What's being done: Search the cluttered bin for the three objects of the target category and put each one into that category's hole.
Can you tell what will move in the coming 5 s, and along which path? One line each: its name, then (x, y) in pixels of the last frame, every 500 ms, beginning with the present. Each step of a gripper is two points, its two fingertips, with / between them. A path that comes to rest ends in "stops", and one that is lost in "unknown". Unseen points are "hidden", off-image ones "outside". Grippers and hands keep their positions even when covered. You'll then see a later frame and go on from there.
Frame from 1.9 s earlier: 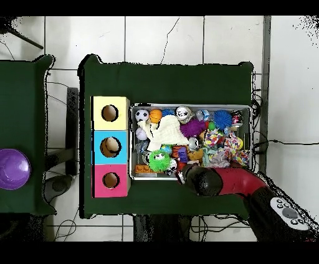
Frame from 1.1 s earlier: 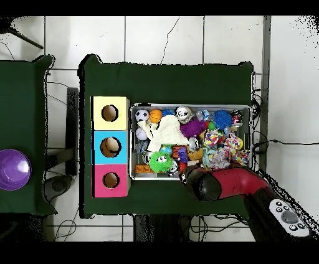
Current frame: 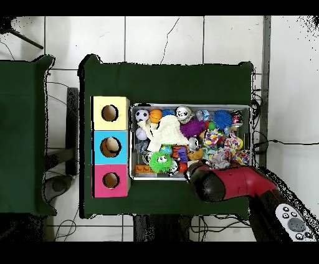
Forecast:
gripper: (191, 167)/(200, 162) (184, 171)/(192, 166) (181, 172)/(189, 166) (181, 170)/(188, 164) (183, 167)/(191, 161) (180, 164)/(187, 158) (175, 159)/(183, 153) (173, 155)/(181, 149) (173, 151)/(180, 145) (172, 149)/(179, 143) (174, 147)/(181, 141)

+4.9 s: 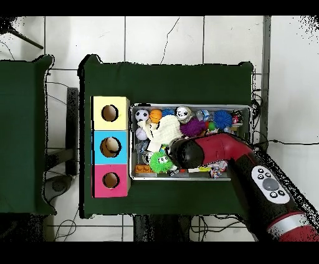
gripper: (173, 147)/(180, 141) (178, 147)/(186, 142) (181, 147)/(189, 142) (186, 151)/(194, 146) (190, 156)/(198, 151) (191, 159)/(200, 154) (183, 160)/(191, 155) (179, 159)/(187, 154) (179, 158)/(187, 152) (180, 155)/(187, 149) (181, 148)/(187, 142)

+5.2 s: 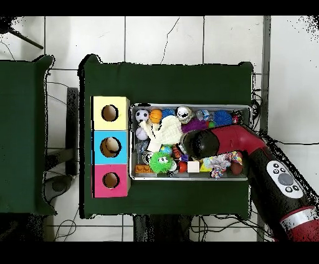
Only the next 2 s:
gripper: (181, 145)/(188, 138) (182, 140)/(189, 133) (181, 138)/(187, 132) (183, 140)/(189, 134) (184, 147)/(190, 141)

